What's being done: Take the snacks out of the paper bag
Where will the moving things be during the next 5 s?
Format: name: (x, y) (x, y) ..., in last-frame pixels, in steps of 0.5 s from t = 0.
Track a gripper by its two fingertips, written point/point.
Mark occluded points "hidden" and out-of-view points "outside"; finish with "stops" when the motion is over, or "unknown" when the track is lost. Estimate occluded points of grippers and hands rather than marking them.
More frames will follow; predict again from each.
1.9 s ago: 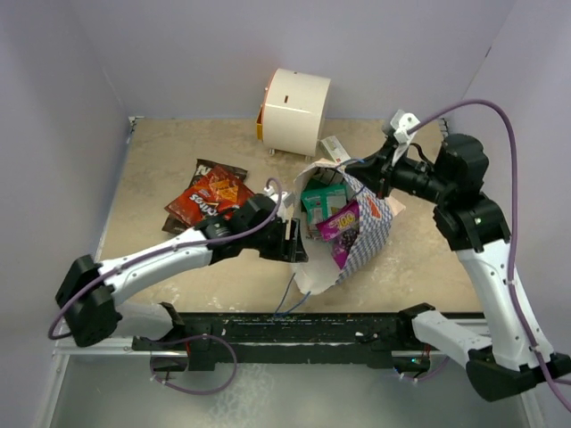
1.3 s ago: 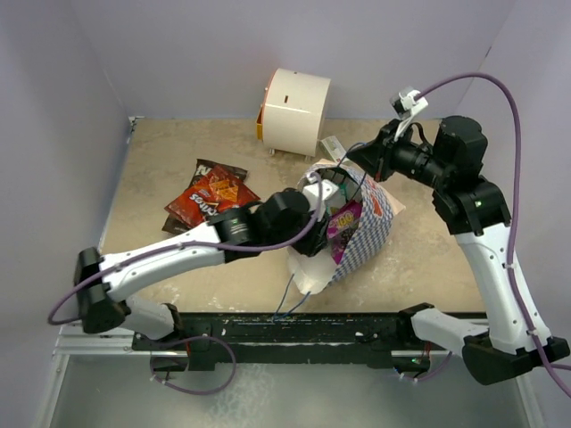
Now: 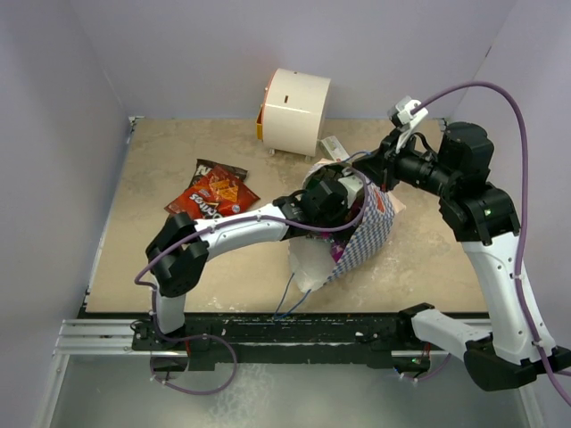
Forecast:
blue checkered paper bag: (343, 226) (343, 226) (343, 220) (344, 215) (344, 212) (342, 216) (340, 218) (339, 221) (344, 227) (347, 225) (349, 223)
purple candy pouch: (342, 232) (339, 232) (329, 235) (315, 226) (279, 193) (232, 179) (253, 184) (270, 197) (268, 203) stops
dark green snack bag: hidden hidden (352, 196) (351, 196) (349, 196) (346, 198) (345, 199) (346, 202) (343, 207) stops
robot's left gripper: (330, 212)/(352, 230) (341, 224)/(343, 225) (330, 225)/(330, 225) (314, 216)/(314, 216) (274, 178)/(274, 178) (226, 162)/(226, 162) (246, 165)/(246, 165) (271, 186)/(272, 186) (246, 183)/(270, 181) (273, 207)/(300, 213) (319, 238)/(335, 247)
robot's right gripper: (354, 161)/(354, 161) (357, 163)/(357, 163) (365, 164)/(365, 164) (367, 160)/(367, 160) (371, 160)/(371, 160) (372, 165)/(372, 165) (373, 171)/(373, 171) (375, 175)/(375, 175) (376, 176)/(376, 176) (369, 173)/(369, 173) (367, 174)/(367, 174)

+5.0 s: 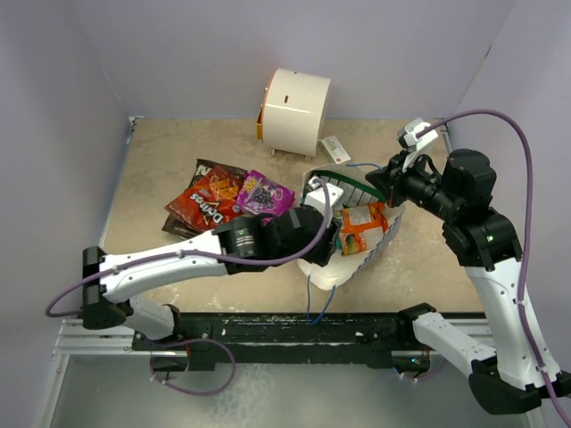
teal snack pouch: (324, 218) (324, 218) (324, 217) (324, 218) (326, 221) (328, 225) (331, 226) (286, 186) (217, 177) (213, 180) (217, 189)
robot's left gripper: (321, 238)/(336, 247) (338, 243)/(346, 248) (320, 231)/(337, 240) (307, 229)/(334, 237) (320, 230)/(330, 233) (328, 228)/(329, 229) (330, 232)/(330, 233) (275, 198)/(275, 199) (206, 175)/(206, 175) (209, 180)/(209, 180) (210, 188)/(211, 188)

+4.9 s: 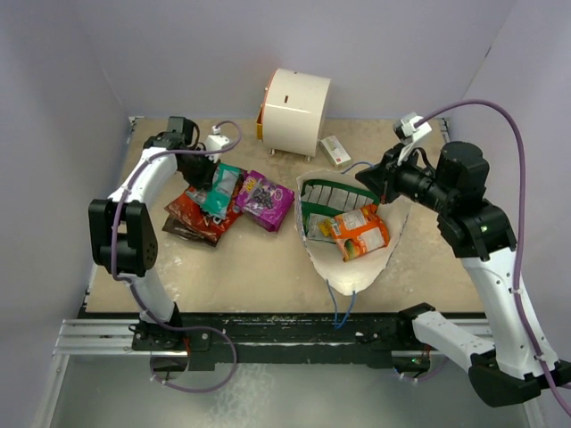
blue checkered paper bag: (352, 227) (352, 227) (352, 229) (352, 227) (351, 234) (350, 235) (350, 235) (350, 235) (351, 235) (355, 238) (358, 238)
robot's left gripper: (211, 188)/(211, 189) (194, 182)/(209, 192) (186, 166)/(214, 174) (276, 219)/(298, 232) (347, 257)/(354, 266) (349, 247)/(356, 259) (338, 215)/(354, 239) (337, 216)/(354, 242) (339, 225)/(353, 246) (348, 240)/(348, 240) (345, 240)/(345, 240)
robot's right gripper: (357, 174)/(357, 174) (358, 173)/(358, 173) (362, 172)/(362, 172) (362, 176)/(362, 176) (367, 178)/(367, 178) (367, 178)/(367, 178) (365, 179)/(365, 179) (365, 179)/(365, 179) (365, 179)/(365, 179) (365, 179)/(365, 179) (375, 173)/(375, 173)

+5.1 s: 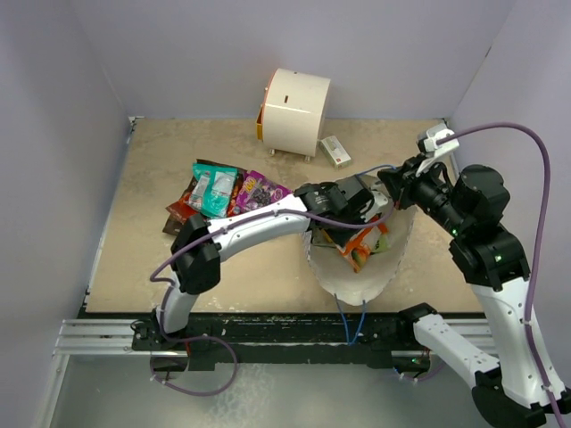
blue checkered paper bag: (359, 238) (363, 239) (368, 241) (368, 238) (369, 239) (369, 242) (369, 244) (369, 245) (370, 246) (375, 242) (368, 235)
orange snack pouch: (359, 241) (344, 216) (329, 192) (269, 151) (215, 177) (210, 187) (213, 192) stops
yellow M&M's packet: (343, 235) (347, 239) (352, 243) (352, 243) (352, 243) (353, 243) (353, 243) (354, 245) (355, 246) (360, 246) (363, 240)
dark green snack bag: (346, 218) (351, 223) (355, 228) (356, 228) (356, 228) (357, 229) (357, 230) (358, 231) (359, 232) (364, 231) (365, 222)
lime green candy packet: (377, 241) (379, 242) (382, 244) (382, 244) (382, 243) (382, 244) (383, 244) (383, 245) (384, 246) (388, 248) (386, 252)
robot's left gripper: (347, 243)/(347, 243) (337, 256)/(337, 256) (310, 218)/(310, 218) (252, 156)/(252, 156) (197, 187)/(197, 187) (202, 186)/(202, 186) (200, 195)/(200, 195) (178, 185)/(201, 188) (234, 188)/(257, 191) (277, 183)/(298, 189) (287, 181)/(308, 188)
robot's right gripper: (379, 171)/(379, 171) (390, 165)/(390, 165) (392, 163)/(392, 163) (394, 160)/(394, 160) (390, 161)/(390, 161) (389, 164)/(389, 164) (389, 164)/(389, 164) (391, 163)/(391, 163) (390, 161)/(390, 161) (407, 135)/(407, 135) (397, 123)/(397, 123)

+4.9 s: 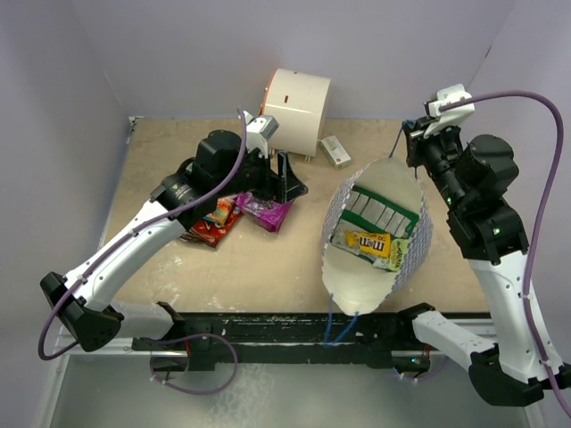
blue checkered paper bag: (376, 235) (355, 239) (351, 249) (351, 254) (352, 254) (351, 256) (350, 258) (350, 259) (359, 259) (363, 254) (369, 249)
yellow M&M's packet: (368, 243) (352, 240) (344, 248) (344, 247) (344, 247) hidden hidden hidden hidden hidden (296, 163)
dark green snack bag: (373, 225) (352, 222) (347, 229) (344, 230) (344, 230) (344, 232) (344, 232) (344, 234) (346, 246) (349, 247) (355, 246)
lime green candy packet: (393, 254) (375, 252) (375, 256) (375, 256) (375, 256) (375, 257) (375, 258) (375, 259) (373, 260) (375, 261) (382, 262)
robot's left gripper: (286, 182)/(307, 189) (289, 183)/(309, 191) (310, 205)/(329, 220) (353, 261)/(361, 283) (350, 258)/(355, 272) (342, 241)/(352, 265) (335, 241)/(342, 258) (339, 246)/(341, 248) (343, 247)/(344, 248) (355, 252)/(356, 254) (316, 155)/(317, 156)
robot's right gripper: (404, 120)/(404, 120) (359, 156)/(359, 156) (352, 166)/(352, 166) (345, 175)/(345, 175) (345, 175)/(345, 175) (347, 177)/(347, 177) (347, 178)/(347, 178) (348, 177)/(348, 177) (355, 168)/(355, 168) (369, 160)/(369, 160) (382, 155)/(382, 155)

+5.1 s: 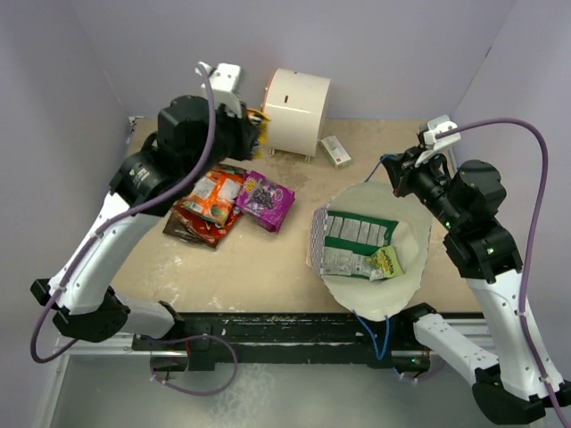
blue checkered paper bag: (371, 249) (372, 251) (371, 246) (365, 234) (362, 243) (374, 243) (393, 226) (373, 220) (382, 228) (379, 227) (383, 197)
yellow M&M's packet: (257, 132) (244, 162) (234, 185) stops
dark green snack bag: (357, 245) (360, 246) (362, 240) (355, 227) (343, 231) (354, 235) (382, 224) (368, 198) (355, 223) (360, 223) (385, 193)
lime green candy packet: (385, 263) (385, 264) (384, 259) (380, 247) (373, 243) (377, 246) (410, 232) (390, 218) (377, 245) (379, 245) (396, 220)
robot's left gripper: (261, 131)/(262, 131) (222, 172)/(223, 172) (231, 177)/(234, 177) (227, 174)/(242, 176) (247, 166)/(270, 169) (290, 186)/(311, 198) (290, 178)/(312, 190) (289, 181)/(310, 193) (334, 228)/(353, 250) (337, 228)/(360, 255) (318, 218)/(345, 244)
robot's right gripper: (383, 155)/(383, 155) (383, 155)/(383, 155) (397, 137)/(397, 137) (383, 128)/(383, 128) (357, 172)/(357, 172) (384, 153)/(384, 153) (398, 101)/(398, 101) (397, 139)/(397, 139) (369, 172)/(369, 172) (402, 130)/(402, 130) (414, 76)/(414, 76)

